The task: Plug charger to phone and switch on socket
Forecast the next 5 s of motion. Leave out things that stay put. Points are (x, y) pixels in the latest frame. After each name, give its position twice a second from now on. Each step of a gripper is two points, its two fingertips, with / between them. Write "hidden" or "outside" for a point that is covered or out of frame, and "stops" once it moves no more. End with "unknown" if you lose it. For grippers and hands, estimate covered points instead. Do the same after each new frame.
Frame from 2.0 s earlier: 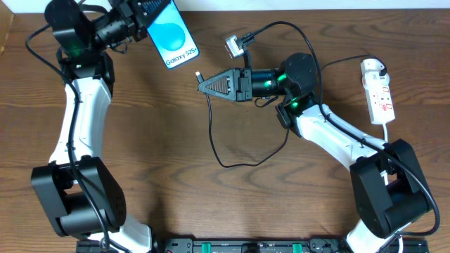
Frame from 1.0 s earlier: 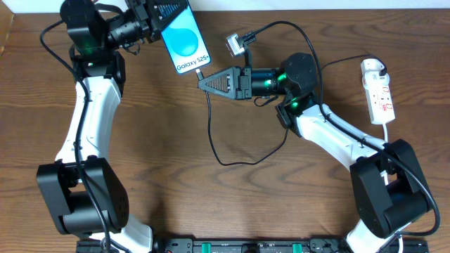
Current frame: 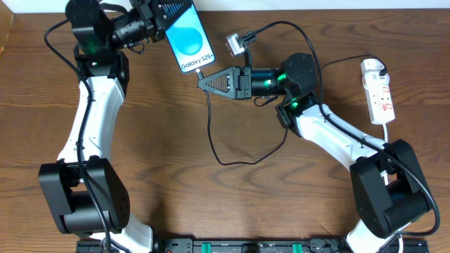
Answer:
robot's left gripper: (191, 3)/(191, 3) (191, 4)/(191, 3) (191, 5)/(191, 4) (191, 5)/(191, 4) (191, 5)/(191, 4) (194, 4)/(194, 4) (197, 4)/(197, 4) (197, 4)/(198, 4) (203, 11)/(203, 10) (200, 13)/(200, 12) (200, 13)/(200, 13)
robot's right gripper: (200, 83)/(200, 83) (202, 83)/(202, 83) (202, 84)/(202, 84) (202, 83)/(202, 83) (205, 81)/(205, 81) (205, 81)/(205, 81) (205, 80)/(205, 80) (205, 78)/(205, 78) (208, 68)/(205, 71) (233, 50)/(229, 54) (249, 64)/(255, 83)

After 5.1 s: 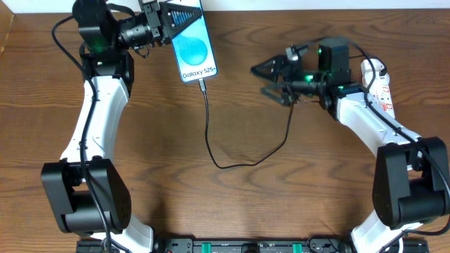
Galaxy smartphone with blue screen: (191, 42) (196, 48) (233, 82) (250, 109) (254, 117) (255, 118) (252, 116) (246, 117) stops
black charging cable: (284, 143) (284, 143) (294, 151) (315, 168) (323, 171) stops
robot's left gripper: (200, 13)/(200, 13) (208, 23)/(208, 23) (243, 65)/(244, 65) (260, 97)/(261, 97) (259, 107)/(260, 106) (259, 106)/(261, 105) (254, 104)/(271, 96) (238, 106)/(260, 97) (224, 108)/(248, 99) (197, 87)/(228, 84) (185, 83)/(219, 81)
robot's right gripper: (250, 73)/(259, 92) (294, 86)/(320, 101) (315, 87)/(346, 103) (318, 91)/(350, 107) (318, 92)/(350, 108) stops

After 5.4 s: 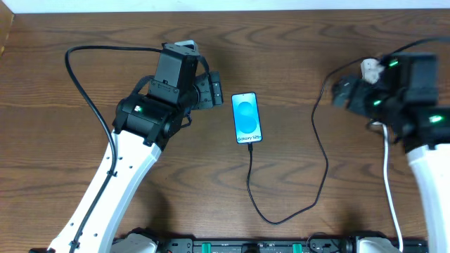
robot's right gripper: (337, 85)/(371, 100) (385, 59)/(419, 72) (375, 75)/(400, 81) (367, 80)/(391, 86) (361, 74)/(385, 78) (355, 80)/(380, 86) (355, 82)/(380, 88) (354, 83)/(376, 91) (354, 82)/(377, 92) (382, 71)/(413, 84) (391, 64)/(424, 77)

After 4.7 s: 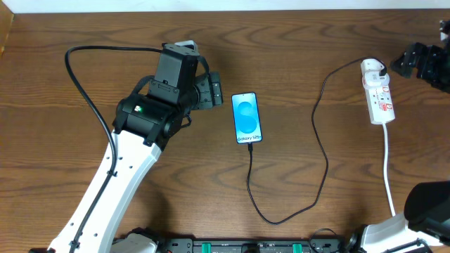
robot's left gripper: (185, 84)/(219, 81) (185, 84)/(219, 81) (182, 93)/(216, 91) (165, 125)/(199, 123) (143, 137)/(177, 134) (128, 132)/(160, 127) (118, 138)/(147, 132) (118, 147)/(148, 139) (124, 144)/(158, 142) stops

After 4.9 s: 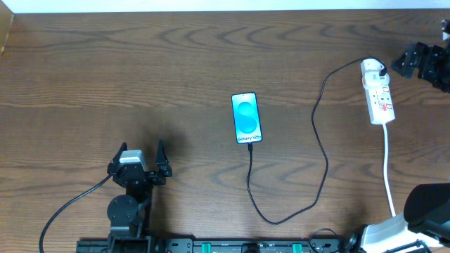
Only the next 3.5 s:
robot's right gripper: (392, 65)/(426, 77) (377, 46)/(416, 50) (331, 83)/(369, 75) (320, 139)/(356, 131) (329, 144)/(367, 137) stops

